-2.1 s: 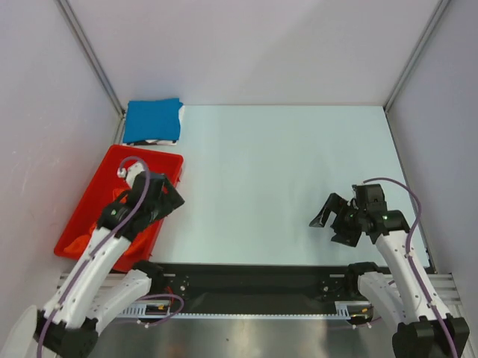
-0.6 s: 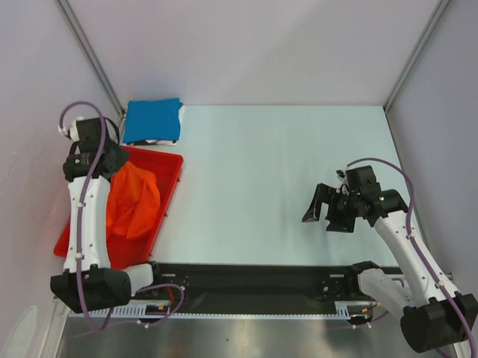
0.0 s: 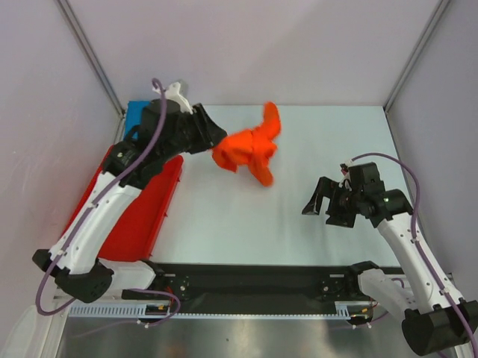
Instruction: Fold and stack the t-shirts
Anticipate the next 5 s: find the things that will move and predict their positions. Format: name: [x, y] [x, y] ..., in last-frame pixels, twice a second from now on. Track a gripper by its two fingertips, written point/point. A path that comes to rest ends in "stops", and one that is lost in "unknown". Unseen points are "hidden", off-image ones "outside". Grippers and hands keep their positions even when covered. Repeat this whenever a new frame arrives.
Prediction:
orange t-shirt: [249, 146] [270, 183] [270, 183] [270, 183] [275, 183] [301, 171] [320, 156] [322, 171] [300, 189] [297, 191] [299, 184]
robot's left gripper: [213, 136]/[225, 132] [221, 182]/[234, 181] [238, 180]/[248, 182] [242, 195]/[246, 196] [244, 197]/[244, 197] [265, 202]/[265, 202] [240, 183]/[240, 183] [247, 185]/[247, 185] [253, 190]/[271, 201] [218, 211]/[235, 215] [221, 212]/[232, 214]
robot's right gripper: [303, 212]/[326, 221] [300, 203]/[319, 213] [277, 161]/[298, 165] [287, 167]/[300, 166] [322, 159]/[322, 159] [354, 92]/[354, 92] [400, 65]/[400, 65] [357, 46]/[359, 46] [351, 130]/[371, 139] [303, 215]/[321, 222] [299, 229]/[315, 236]

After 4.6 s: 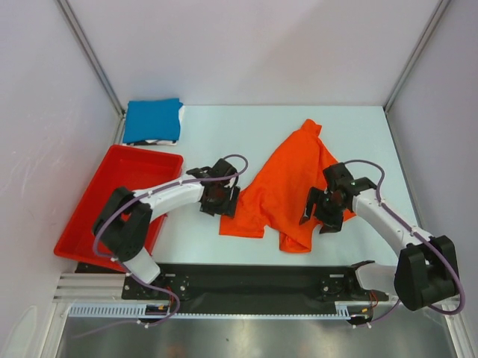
orange t-shirt: [297, 191] [299, 181] [302, 172] [298, 163] [287, 151] [274, 157] [258, 188] [261, 201] [264, 201] stops
robot's left gripper: [215, 214]/[232, 217] [227, 211]/[229, 211] [233, 157]/[233, 157] [221, 114]/[221, 114] [211, 111]/[211, 111] [197, 67]/[197, 67] [187, 189]/[187, 189] [213, 201]/[213, 201] [200, 197]/[220, 199] [192, 214]/[206, 214] [192, 215]/[202, 216]
robot's right gripper: [300, 223]/[319, 231] [300, 230]/[313, 236] [313, 193]/[313, 193] [336, 160]/[336, 160] [330, 157]/[330, 157] [327, 112]/[327, 112] [292, 211]/[292, 211] [258, 226]/[274, 224] [298, 241]/[307, 244] [303, 221]/[312, 227] [308, 213]/[326, 222]

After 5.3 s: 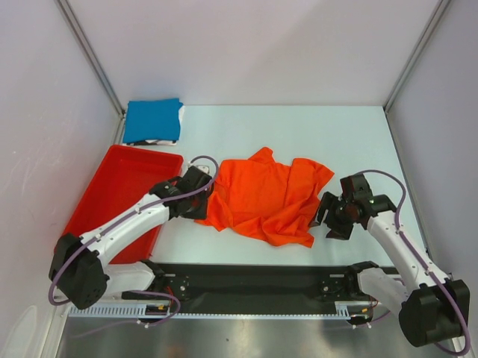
robot's left gripper: [197, 215]/[204, 215] [202, 217]/[202, 217] [205, 210]/[205, 210] stops
robot's right gripper: [309, 225]/[326, 235] [308, 239]/[320, 249] [304, 234]/[311, 248] [307, 230]/[310, 247] [313, 233]/[313, 233] [284, 225]/[284, 225] [277, 220]/[296, 220] [285, 222]/[293, 225] [270, 227]/[281, 221] [273, 231]/[281, 222] [275, 230]/[282, 222]

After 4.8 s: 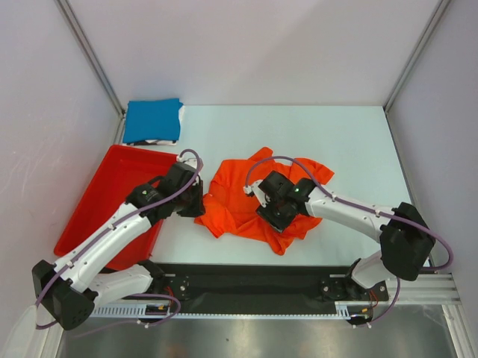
orange t-shirt: [264, 200] [264, 200] [264, 200] [255, 172] [246, 144] [243, 129] [257, 116] [222, 158] [248, 210] [276, 215] [279, 194]
robot's left gripper: [204, 211]/[204, 211] [205, 210]/[205, 210] [206, 210]/[206, 210] [205, 185]/[205, 185] [179, 97]/[179, 97] [164, 41]/[164, 41] [170, 27]/[170, 27] [10, 95]/[10, 95] [202, 88]/[202, 88] [239, 130]/[239, 130] [234, 106]/[234, 106]
robot's right gripper: [275, 230]/[281, 223] [275, 232]/[282, 223] [279, 224]/[279, 224] [319, 185]/[319, 185] [364, 132]/[364, 132] [366, 98]/[366, 98] [383, 74]/[383, 74] [438, 138]/[438, 138] [359, 143]/[359, 143] [358, 158]/[358, 158] [359, 140]/[359, 140]

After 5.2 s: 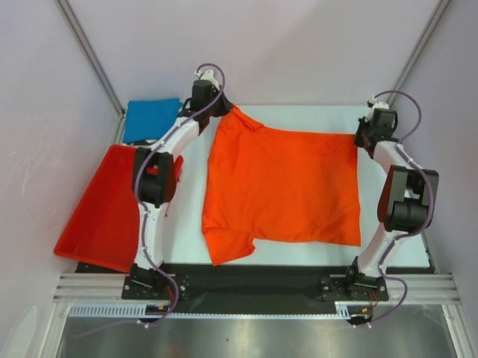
orange t-shirt: [280, 185] [282, 114] [282, 146] [281, 178] [285, 192] [291, 184] [291, 188] [291, 193] [291, 197] stops
robot's left gripper: [232, 106]/[232, 106] [195, 41]/[195, 41] [74, 58]/[74, 58] [196, 59]/[196, 59] [236, 130]/[236, 130] [238, 119]/[238, 119] [232, 127]/[232, 127] [224, 156]/[224, 156] [222, 168]/[222, 168] [221, 183]/[221, 183] [222, 190]/[222, 190]
robot's right gripper: [358, 139]/[358, 139] [393, 92]/[393, 92] [445, 112]/[445, 112] [369, 113]/[369, 113] [368, 147]/[368, 147] [370, 141]/[370, 141] [369, 155]/[369, 155] [371, 163]/[371, 163] [367, 174]/[367, 174] stops

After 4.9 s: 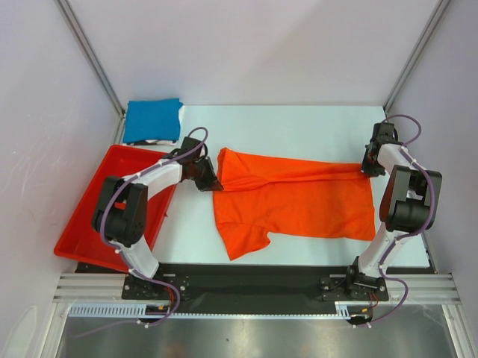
robot's left gripper: [222, 188]/[222, 188] [212, 190]/[224, 185] [216, 145]/[225, 142] [222, 154]/[231, 151] [226, 158]/[232, 156] [230, 153]/[230, 153] [229, 148]/[229, 148] [225, 149]/[231, 147] [226, 156]/[226, 156] [217, 156]/[224, 153] [219, 148]/[230, 144]
robot's right gripper: [369, 176]/[369, 176] [365, 181]/[374, 184] [369, 159]/[385, 168] [367, 164]/[376, 170] [366, 166]/[373, 171] [370, 168]/[370, 168] [371, 162]/[371, 162] [370, 161]/[375, 164] [371, 163]/[371, 163] [370, 160]/[375, 165] [366, 158]/[373, 164]

